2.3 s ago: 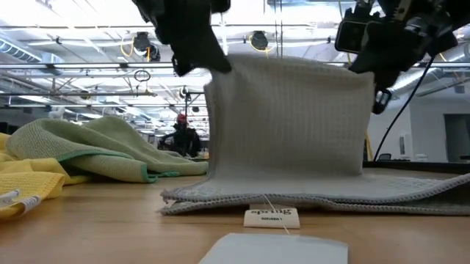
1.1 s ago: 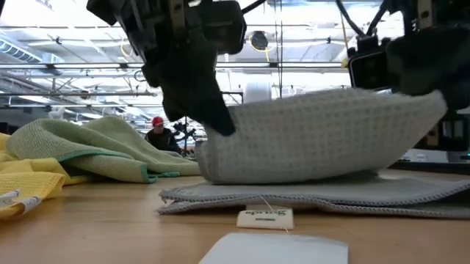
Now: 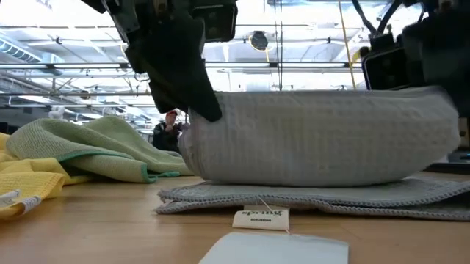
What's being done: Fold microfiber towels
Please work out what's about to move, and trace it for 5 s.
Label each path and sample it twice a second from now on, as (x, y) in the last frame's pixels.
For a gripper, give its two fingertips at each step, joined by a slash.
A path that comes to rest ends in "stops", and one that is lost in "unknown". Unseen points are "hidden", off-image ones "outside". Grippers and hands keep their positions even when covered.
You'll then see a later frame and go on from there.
grey waffle towel with tag: (317, 155) (316, 191) (316, 191) (316, 191) (316, 191) (310, 182) (285, 145) (286, 148) (283, 150) stops
robot's left gripper: (215, 122)/(216, 117) (228, 85)/(235, 41) (240, 116)/(249, 99) (248, 139)/(254, 124) (234, 180)/(238, 169) (231, 176)/(231, 175) (246, 86)/(247, 85) (233, 118)/(233, 117) (227, 130)/(227, 130) (239, 120)/(239, 120) (222, 144)/(222, 144)
robot's right gripper: (435, 85)/(441, 111) (457, 39)/outside (365, 91)/(390, 125) (364, 136)/(390, 170) (359, 152)/(379, 185) (361, 171)/(361, 173) (342, 105)/(342, 106) (340, 124)/(340, 125) (337, 124)/(337, 125) stops

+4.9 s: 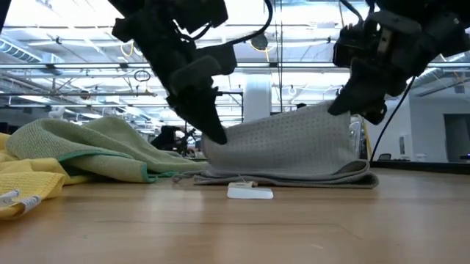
grey waffle towel with tag: (285, 150) (282, 159) (279, 168) (278, 170) (278, 172) (278, 172) (279, 172) (277, 170) (283, 166) stops
robot's left gripper: (222, 144)/(223, 144) (217, 154)/(218, 154) (219, 128)/(224, 111) (242, 147)/(249, 141) (241, 134)/(245, 128) (227, 143)/(234, 134) (218, 183)/(218, 177) (221, 179)/(221, 179) (239, 155)/(239, 156) (238, 152)/(238, 152) (240, 148)/(240, 149)
robot's right gripper: (333, 114)/(333, 115) (341, 131)/(340, 134) (374, 92)/(366, 119) (330, 109)/(327, 121) (339, 135)/(338, 140) (374, 81)/(372, 98) (372, 93)/(370, 108) (338, 96)/(342, 113) (327, 128)/(328, 146) (318, 148)/(321, 169) (337, 165)/(336, 172)

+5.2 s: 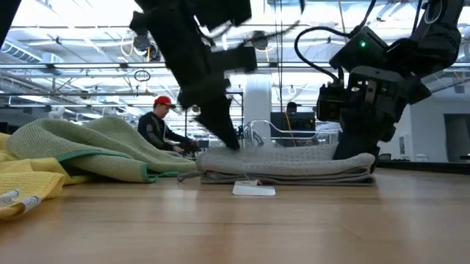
grey waffle towel with tag: (284, 166) (294, 153) (296, 125) (297, 95) (286, 96) (272, 97) (270, 89) (274, 80) (282, 77) (281, 78) (297, 89)
robot's left gripper: (238, 143)/(239, 146) (256, 93)/(262, 79) (287, 88)/(289, 73) (259, 63)/(267, 48) (237, 52)/(245, 42) (233, 57)/(241, 47) (240, 44)/(246, 28) (279, 54)/(277, 36) (296, 58)/(293, 39) (290, 59)/(287, 40) (297, 54)/(292, 35)
robot's right gripper: (336, 163)/(335, 165) (328, 133)/(328, 134) (318, 90)/(318, 91) (310, 51)/(310, 52) (294, 70)/(294, 71) (277, 59)/(277, 60) (278, 49)/(278, 50) (283, 37)/(283, 38) (292, 40)/(292, 41) (297, 45)/(297, 46) (303, 53)/(302, 54)

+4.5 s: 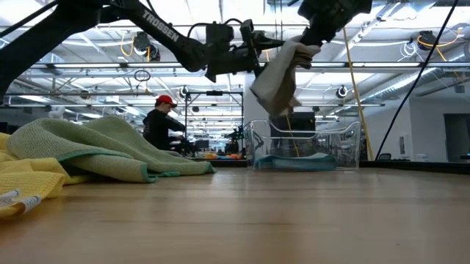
grey waffle towel with tag: (281, 78) (297, 89) (292, 92) (284, 91) (289, 91) (290, 106) (291, 121) (292, 132) (293, 136) (291, 141) (289, 144)
robot's left gripper: (290, 59)/(287, 40) (297, 54)/(292, 35) (302, 74)/(302, 56) (289, 84)/(289, 77) (291, 91)/(290, 79) (282, 102)/(282, 102) (276, 99)/(276, 97) (271, 122)/(273, 117) (272, 130)/(273, 129) (267, 132)/(272, 127) (255, 105)/(260, 101)
robot's right gripper: (297, 45)/(297, 46) (303, 53)/(302, 54) (302, 55)/(302, 55) (304, 59)/(303, 59) (305, 60)/(304, 61) (311, 67)/(310, 67) (316, 107)/(316, 108) (318, 127)/(318, 128) (319, 137)/(319, 138) (319, 137)/(319, 138) (318, 130)/(319, 132)

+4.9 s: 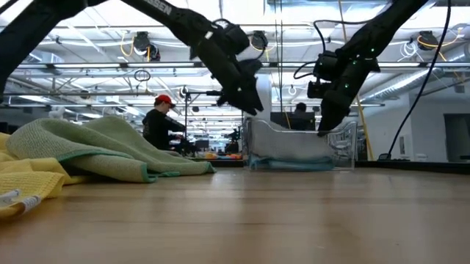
green towel with teal trim: (104, 150) (104, 150) (104, 150) (104, 150) (104, 150) (104, 150) (104, 150) (110, 147) (123, 137) (136, 128) (169, 106)
robot's left gripper: (257, 114)/(263, 110) (264, 100)/(267, 98) (260, 125)/(260, 125) (226, 60)/(227, 59) (208, 46)/(209, 45) (203, 49)/(204, 49) (171, 97)/(173, 94) (133, 138)/(139, 138) (150, 139)/(150, 138) (183, 68)/(183, 68) outside
robot's right gripper: (318, 133)/(319, 135) (310, 114)/(312, 117) (297, 114)/(298, 115) (259, 106)/(259, 106) (258, 146)/(258, 146) (261, 132)/(261, 132) (285, 74)/(285, 74) (303, 62)/(303, 62) (290, 50)/(290, 50) (289, 51)/(291, 54) (276, 34)/(279, 61)

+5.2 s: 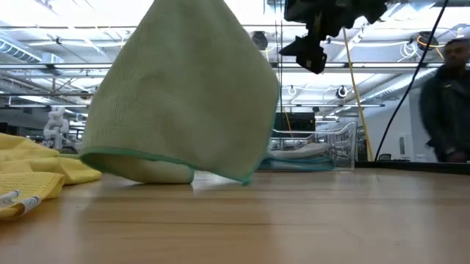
green towel with teal trim: (182, 97) (200, 89) (219, 82) (237, 87) (255, 100) (298, 109) (316, 100) (314, 92) (290, 95) (292, 95) (283, 103)
robot's left gripper: outside outside outside outside outside (216, 32)/(231, 9) outside outside outside outside outside
robot's right gripper: (285, 19)/(283, 50) (294, 68)/(291, 93) (277, 86)/(272, 107) (319, 72)/(318, 72) (342, 40)/(342, 40) (384, 12)/(384, 12) outside outside outside outside (321, 25)/(320, 46)

